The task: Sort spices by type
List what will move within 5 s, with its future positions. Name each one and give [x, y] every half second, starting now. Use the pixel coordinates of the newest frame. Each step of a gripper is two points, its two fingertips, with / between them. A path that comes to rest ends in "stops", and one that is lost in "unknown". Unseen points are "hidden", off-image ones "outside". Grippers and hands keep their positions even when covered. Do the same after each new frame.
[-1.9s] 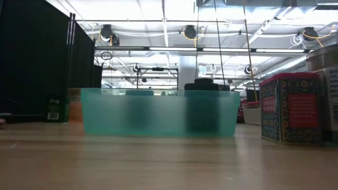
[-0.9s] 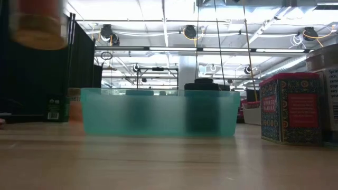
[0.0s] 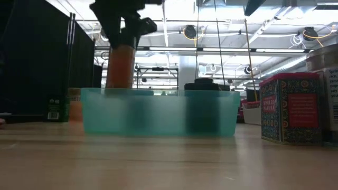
orange spice jar with black lid: [121, 65] [122, 73] [123, 82] [124, 87] [127, 90] [129, 92] [130, 92] [130, 93] [135, 101] stops
robot's left gripper: [131, 56]/[117, 49] [138, 65]/[123, 59] [134, 75]/[120, 71] [127, 79]/[111, 76] [134, 79]/[118, 75] [137, 79]/[124, 77] [138, 78]/[123, 76] [139, 78]/[122, 75] [150, 50]/[137, 51] [128, 16]/[118, 5] outside
robot's right gripper: [248, 14]/[246, 17] [275, 17]/[272, 20] [280, 24]/[277, 29] [277, 9]/[274, 18] [277, 9]/[275, 18] [278, 10]/[275, 19] [278, 11]/[275, 19] [278, 11]/[275, 19] [264, 9]/[263, 16] [265, 1]/[263, 9] [300, 30]/[300, 30]

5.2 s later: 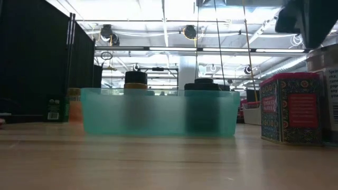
patterned smoked paprika tin with red lid: [292, 109] [292, 109] [292, 109] [299, 108] [310, 108] [313, 108] [314, 108] [314, 108] [310, 107] [298, 97] [276, 73]
robot's right gripper: [308, 50]/[308, 50] [322, 70]/[322, 70] [295, 70]/[295, 70] [269, 89]/[269, 89] [315, 88]/[315, 88] [298, 66]/[298, 67] [302, 48]/[275, 57] outside/[272, 81] [328, 90]/[283, 93] [305, 57]/[270, 65] [250, 20]/[242, 23]

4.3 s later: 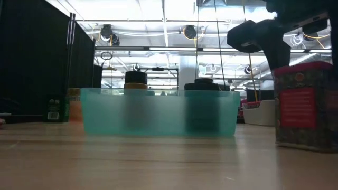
patterned smoked paprika tin with red lid: [307, 107] [285, 83] [262, 58] [255, 56] [258, 68] [260, 81] [263, 87] [266, 90] [264, 89] [270, 94] [274, 98]
robot's right gripper: [322, 88]/[281, 91] [280, 19]/[259, 27] [243, 31]/[249, 32] [256, 59]/[265, 58] [256, 79]/[265, 79] [254, 79]/[263, 79] [258, 84]/[267, 82] [260, 85]/[268, 83] [257, 84]/[266, 82] [266, 81]/[275, 77] [267, 96]/[276, 93]

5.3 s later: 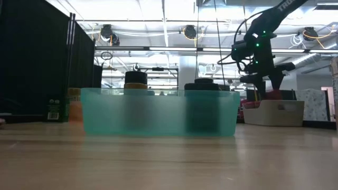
patterned smoked paprika tin with red lid: [274, 101] [276, 108] [278, 112] stops
robot's right gripper: [264, 97]/[274, 94] [262, 98]/[275, 94] [261, 82]/[270, 79] [281, 93]/[282, 93] [276, 99]/[276, 99] [275, 101]/[275, 101] [275, 100]/[275, 100] [273, 99]/[273, 99] [271, 100]/[271, 100] stops

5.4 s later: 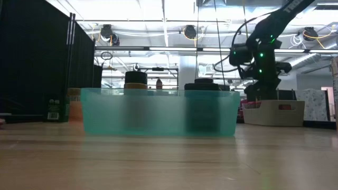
small reddish-brown spice packet: [1, 122] [1, 122] [1, 122] [1, 122] [1, 122] [1, 122] [1, 119] [2, 108] [41, 89] [105, 65] [161, 46]
robot's left gripper: outside outside [116, 7]/outside [18, 27]/outside outside outside outside outside [9, 75]/[7, 75] [101, 48]/[101, 48] [163, 40]/[164, 39]
robot's right gripper: [269, 98]/[269, 98] [244, 72]/[244, 72] [225, 30]/[225, 30] [221, 8]/[221, 8] [217, 3]/[217, 3] [216, 0]/[216, 0] outside outside outside outside [225, 5]/[225, 5]

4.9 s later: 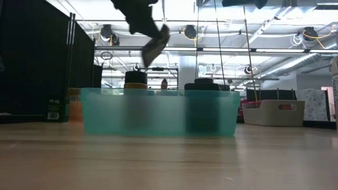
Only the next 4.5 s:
small reddish-brown spice packet: [156, 46] [170, 64] [168, 88] hidden hidden hidden hidden hidden hidden hidden
robot's left gripper: [159, 41]/[160, 40] [169, 60]/[170, 59] [168, 84]/[169, 83] [164, 89]/[167, 87] [164, 87]/[170, 83] [147, 52]/[151, 47] [115, 19]/[114, 10] outside stops
robot's right gripper: [223, 4]/[223, 4] [225, 5]/[225, 5] [226, 7]/[226, 7] [226, 8]/[226, 8] [227, 9]/[227, 9] [228, 15]/[228, 15] [230, 6]/[230, 6] outside [330, 6]/[330, 6] outside

